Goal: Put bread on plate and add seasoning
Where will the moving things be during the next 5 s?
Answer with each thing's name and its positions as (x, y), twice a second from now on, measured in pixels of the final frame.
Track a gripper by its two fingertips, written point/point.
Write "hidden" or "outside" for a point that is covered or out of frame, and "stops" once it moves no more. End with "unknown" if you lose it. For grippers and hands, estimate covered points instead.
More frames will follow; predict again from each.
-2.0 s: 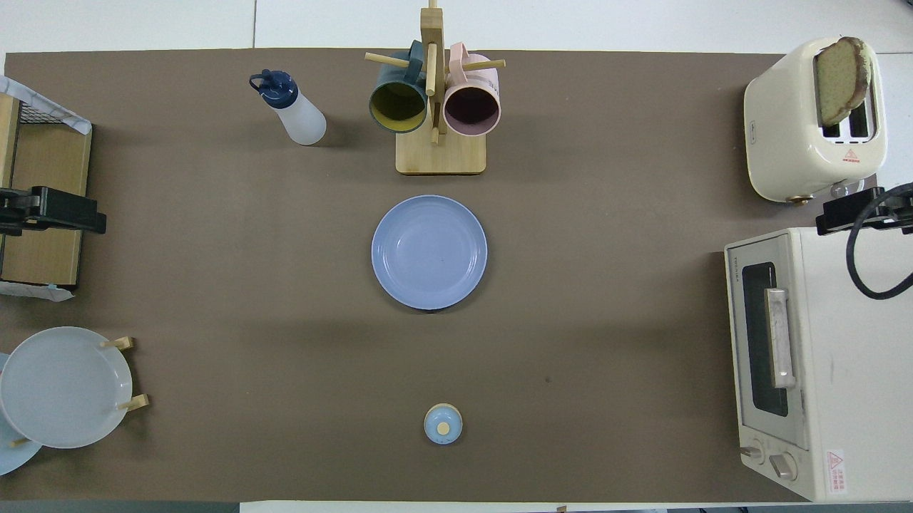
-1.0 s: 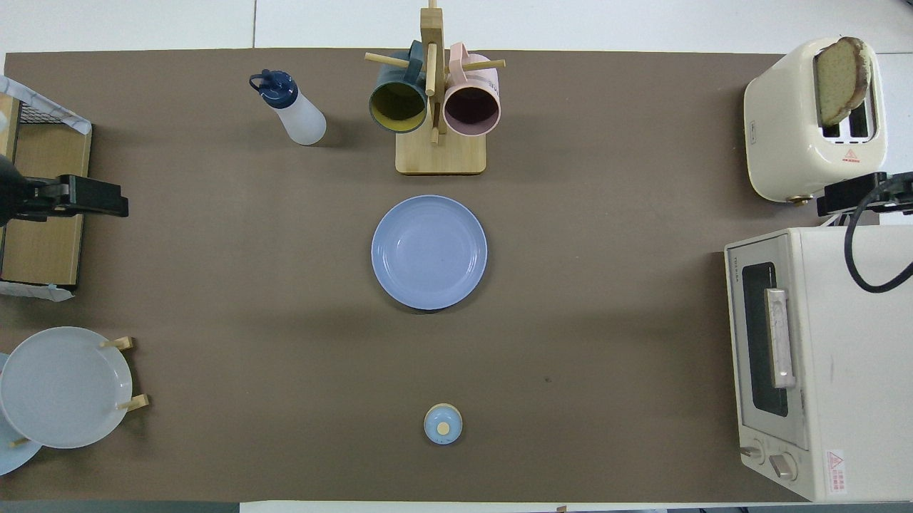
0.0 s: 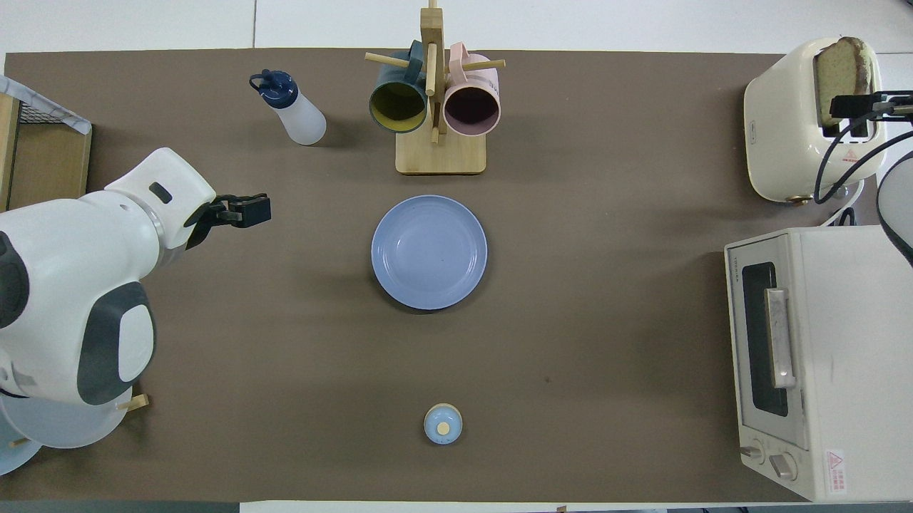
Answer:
slice of bread: (837, 86) (837, 86) (837, 86) (846, 82) (813, 114) (657, 171) (501, 228) (431, 231) (420, 243) (427, 246) (436, 244)
robot's left gripper: (258, 196)/(197, 194) (304, 177)/(250, 177) (318, 177)/(268, 177) (321, 162)/(271, 163) (325, 150)/(276, 152) (326, 138)/(277, 141) (325, 128)/(276, 131) (320, 116)/(270, 120) (320, 117)/(271, 121) (312, 115)/(284, 118) (310, 113)/(283, 116)
robot's right gripper: (909, 100)/(838, 102) (910, 83)/(843, 87) (888, 72)/(831, 76) (880, 67)/(873, 69) (852, 90)/(846, 92) (673, 142)/(668, 144) (513, 218)/(509, 218) (442, 223)/(438, 224) (429, 236)/(424, 237) (439, 245)/(435, 245) (464, 235)/(443, 237)

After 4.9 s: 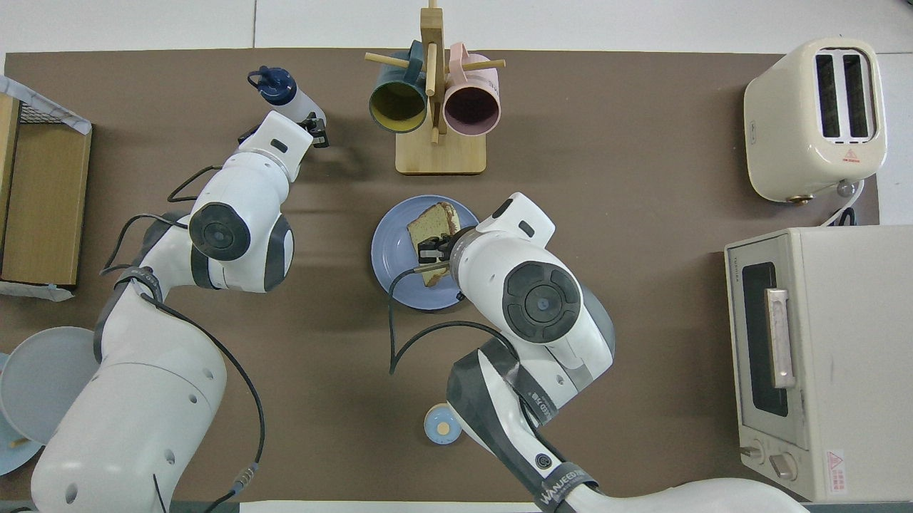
squeeze bottle with blue cap: (291, 107) (281, 94) (262, 80) (253, 90) (250, 102) (246, 107) (271, 121) (310, 159) (325, 192) (339, 239) (333, 259)
robot's left gripper: (310, 113)/(283, 116) (299, 102)/(277, 105) (286, 88)/(264, 94) (279, 98)/(259, 108) (276, 107)/(258, 120) (271, 106)/(254, 121) (295, 132)/(273, 139) (327, 178)/(302, 178) (333, 211)/(307, 200) (335, 258)/(316, 237) (322, 274)/(308, 249)
robot's right gripper: (459, 236)/(446, 237) (494, 223)/(438, 226) (513, 213)/(454, 213) (496, 219)/(436, 222) (498, 200)/(436, 188) (501, 193)/(440, 176) (501, 194)/(441, 177) (491, 199)/(433, 175) (483, 200)/(427, 168) (476, 199)/(424, 160) (449, 198)/(408, 172)

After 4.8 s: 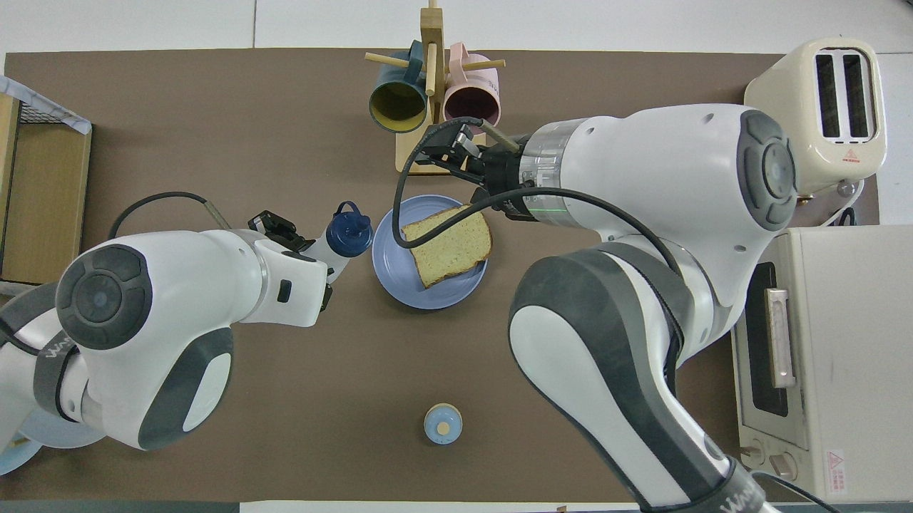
squeeze bottle with blue cap: (332, 254) (335, 272) stops
robot's left gripper: (324, 268)/(309, 244) (326, 286)/(315, 260) stops
robot's right gripper: (472, 195)/(421, 158) (415, 216)/(380, 203) (401, 235)/(369, 226) (392, 244)/(364, 238) (389, 245)/(365, 239) (388, 246)/(367, 241) (382, 244)/(374, 243) (380, 243)/(377, 242) (388, 226)/(387, 226) (396, 227)/(379, 222) (394, 235)/(369, 230)

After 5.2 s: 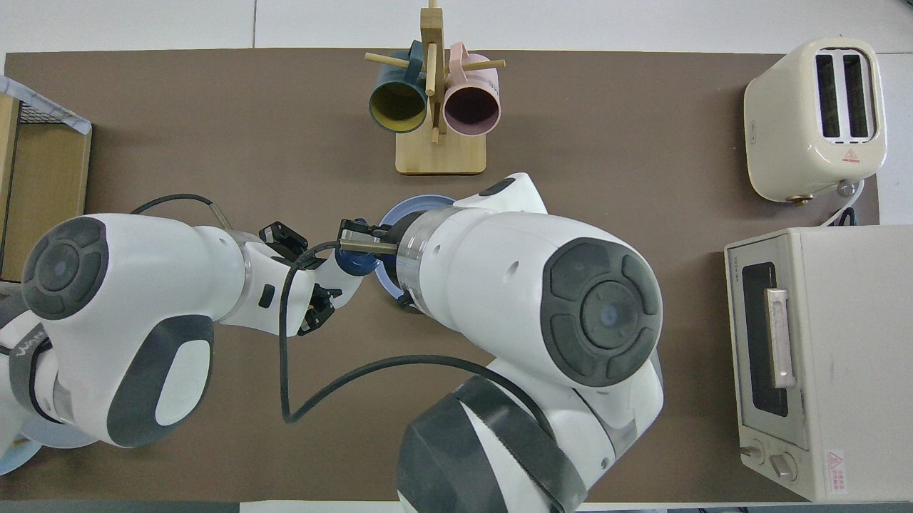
squeeze bottle with blue cap: (337, 272) (337, 272) (337, 272) (339, 269) (341, 269) (341, 268) (344, 263) (350, 258) (351, 255) (347, 254) (336, 249)
robot's left gripper: (332, 288)/(322, 262) (332, 289)/(322, 263) (332, 288)/(322, 262) (333, 287)/(322, 261) (335, 287)/(324, 261) (334, 288)/(323, 261) (330, 279)/(319, 253) (324, 272)/(316, 245) (316, 277)/(308, 250) (307, 275)/(301, 248) (294, 271)/(288, 244)
robot's right gripper: (391, 239)/(369, 235) (377, 244)/(370, 243) (378, 242)/(374, 242) (381, 233)/(378, 231) (392, 211)/(385, 207) (551, 176)/(505, 169) (772, 195)/(700, 191) (882, 242)/(804, 238) (906, 240)/(823, 238) (911, 241)/(830, 240) outside/(841, 242)

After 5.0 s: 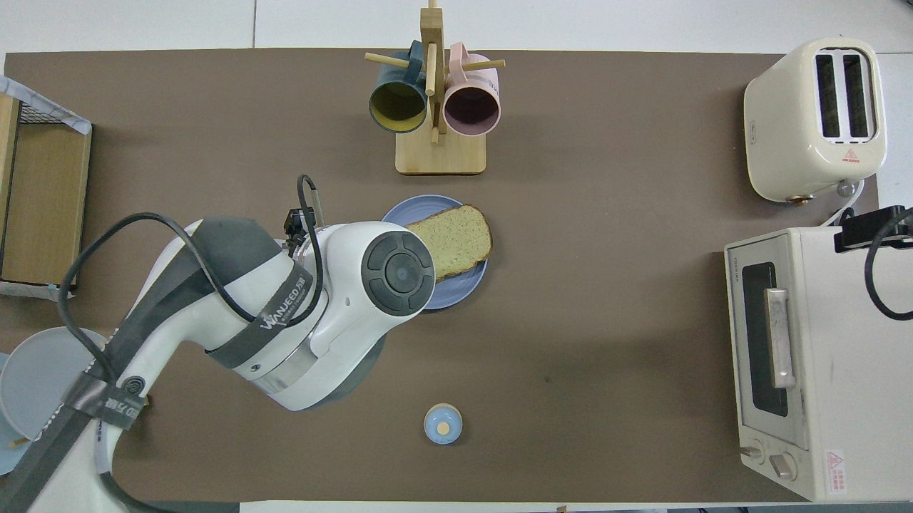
squeeze bottle with blue cap: (337, 249) (322, 243) (298, 233) (267, 222) (287, 237) (303, 248) (346, 253) (356, 259) (333, 238) (354, 246) (367, 254)
robot's left gripper: (294, 271)/(288, 244) (303, 254)/(299, 228) (275, 246)/(270, 220) (243, 230)/(238, 202) (265, 247)/(262, 219) (279, 259)/(277, 232) (330, 260)/(328, 234) (346, 276)/(345, 250) (306, 239)/(304, 213) (337, 254)/(336, 228) (350, 266)/(351, 239)
robot's right gripper: outside/(842, 242) (905, 245)/(823, 245) stops

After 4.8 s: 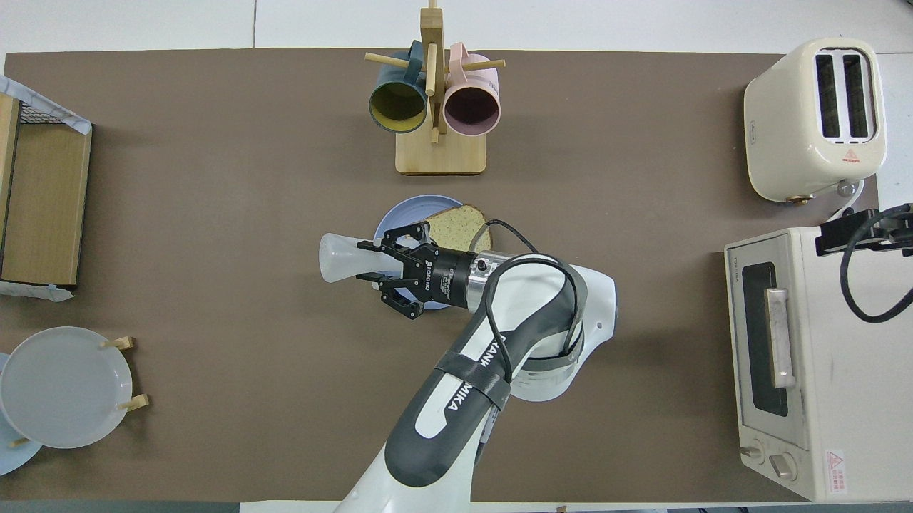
squeeze bottle with blue cap: (371, 258) (357, 244) (344, 231) (336, 229) (308, 214) hidden (252, 99) (264, 94) (278, 104) (288, 112) (289, 114)
robot's left gripper: (358, 270)/(359, 244) (312, 234)/(310, 208) (328, 242)/(327, 216) (327, 244)/(326, 219) (277, 210)/(268, 183) (220, 162)/(197, 140) (261, 122)/(234, 115) (280, 114)/(255, 115) (300, 120)/(276, 120) (304, 125)/(281, 125) (304, 127)/(282, 126)

